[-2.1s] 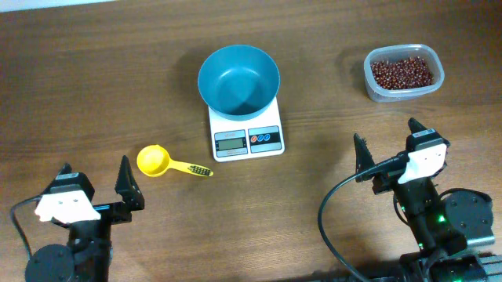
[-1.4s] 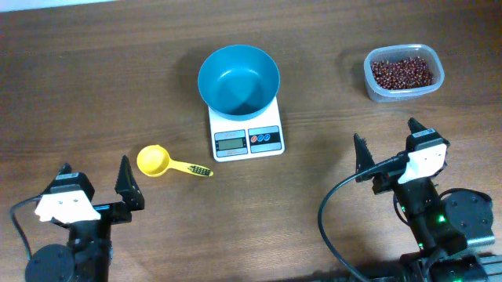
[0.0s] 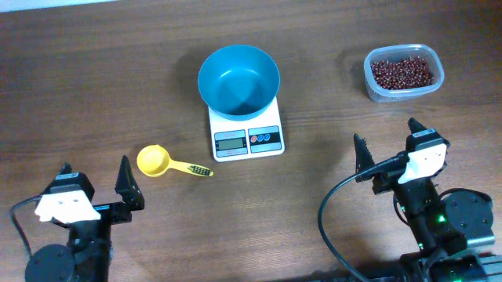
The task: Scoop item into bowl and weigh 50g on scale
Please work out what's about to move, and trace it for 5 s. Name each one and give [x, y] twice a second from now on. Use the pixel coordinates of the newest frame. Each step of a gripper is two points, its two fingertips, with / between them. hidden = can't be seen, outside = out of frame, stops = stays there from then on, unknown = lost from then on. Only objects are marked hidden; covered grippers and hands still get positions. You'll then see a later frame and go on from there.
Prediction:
robot's left gripper: [70, 166]/[125, 158] [70, 166]/[125, 158] [70, 166]/[125, 158] [70, 166]/[125, 158] [70, 166]/[125, 158] [72, 165]/[127, 158] [72, 165]/[128, 158] [90, 175]/[142, 172] [94, 185]/[147, 183] [99, 189]/[150, 185] [91, 183]/[144, 178]

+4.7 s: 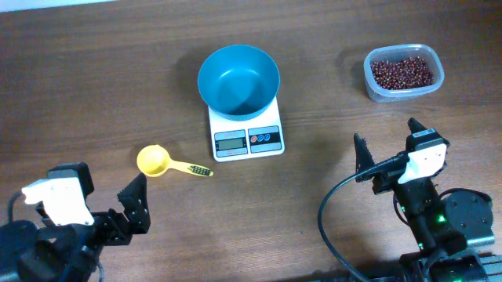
robot's left gripper: [90, 181]/[143, 176] [92, 183]/[144, 178] [93, 186]/[145, 180] [93, 186]/[145, 180] [93, 186]/[145, 180] [93, 186]/[145, 180] [94, 187]/[146, 181] [101, 190]/[149, 181] [91, 184]/[140, 169] stops

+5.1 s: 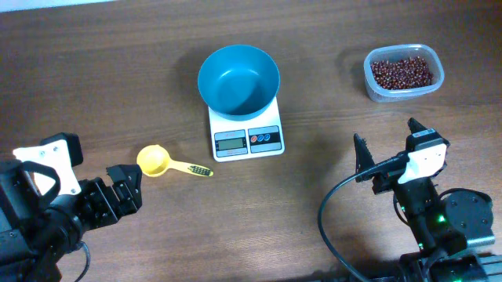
yellow measuring scoop: [169, 163] [169, 163] [169, 163] [169, 163] [169, 163] [168, 162] [167, 160] [166, 161] [162, 166] [156, 150] [168, 157]
robot's left gripper: [91, 184]/[139, 169] [93, 183]/[140, 168] [99, 181]/[141, 157] [106, 185]/[142, 153] [104, 194]/[135, 155] [116, 198]/[143, 162] [134, 182]/[151, 164] [143, 175]/[143, 175] [136, 177]/[136, 177] [133, 171]/[133, 171] [145, 177]/[145, 177]

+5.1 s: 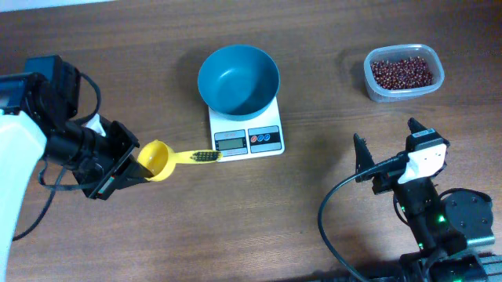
yellow measuring scoop: [172, 159] [172, 153] [182, 124] [204, 121] [240, 140] [266, 153] [273, 157] [276, 159] [276, 163] [276, 168] [277, 172]
robot's left gripper: [151, 177]/[151, 177] [153, 175]/[153, 175] [157, 148]/[157, 148] [178, 137]/[178, 137] [209, 149]/[209, 149] [242, 160]/[242, 160] [248, 164]/[248, 164] [249, 166]/[249, 166] [248, 169]/[248, 169] [246, 172]/[246, 172] [205, 169]/[251, 140]
robot's right gripper: [357, 135]/[408, 121] [347, 139]/[391, 124] [316, 187]/[317, 182] [327, 158]/[333, 164] [289, 168]/[304, 159] [288, 161]/[299, 158] [289, 162]/[295, 161] [288, 168]/[291, 167] [288, 170]/[289, 170] [288, 170]/[289, 170] [292, 174]/[292, 174]

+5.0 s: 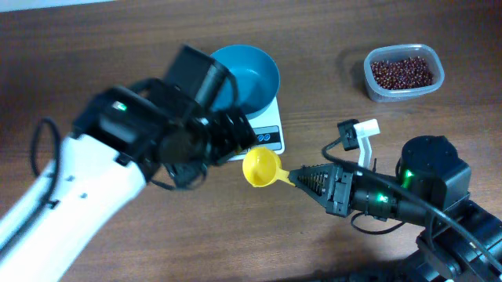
yellow measuring scoop: [277, 172] [336, 150] [364, 147] [409, 80] [457, 63] [466, 55] [471, 49] [472, 41] [471, 34] hidden hidden
robot's left gripper: [205, 169]/[251, 140] [154, 176]/[213, 160] [147, 170]/[206, 160] [249, 152]/[280, 156] [256, 143]/[256, 143] [262, 138]/[262, 138] [258, 135]/[258, 135] [255, 133]/[255, 133] [255, 136]/[255, 136] [237, 131]/[241, 131] [169, 155]/[225, 170]
robot's right gripper: [292, 174]/[292, 174] [348, 155]/[348, 155] [383, 157]/[383, 157] [427, 98]/[427, 98] [468, 82]/[468, 82] [469, 74]/[469, 74] [477, 69]/[477, 69] [473, 61]/[474, 61] [477, 52]/[477, 52] [479, 26]/[479, 26] outside

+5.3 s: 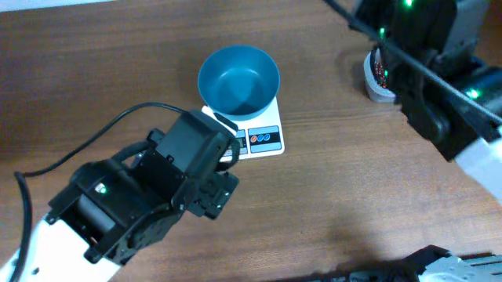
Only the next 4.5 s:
robot's left gripper: [169, 149]/[219, 179] [221, 119]/[264, 155] [266, 167]/[266, 167] [253, 134]/[253, 134] [254, 135]/[254, 135] [255, 135]/[255, 135] [236, 147]/[245, 150] [172, 167]/[219, 190] [166, 140]/[204, 177] [177, 143]/[210, 183]
robot's right gripper: outside outside outside outside outside outside outside outside outside [360, 19]/[361, 19]

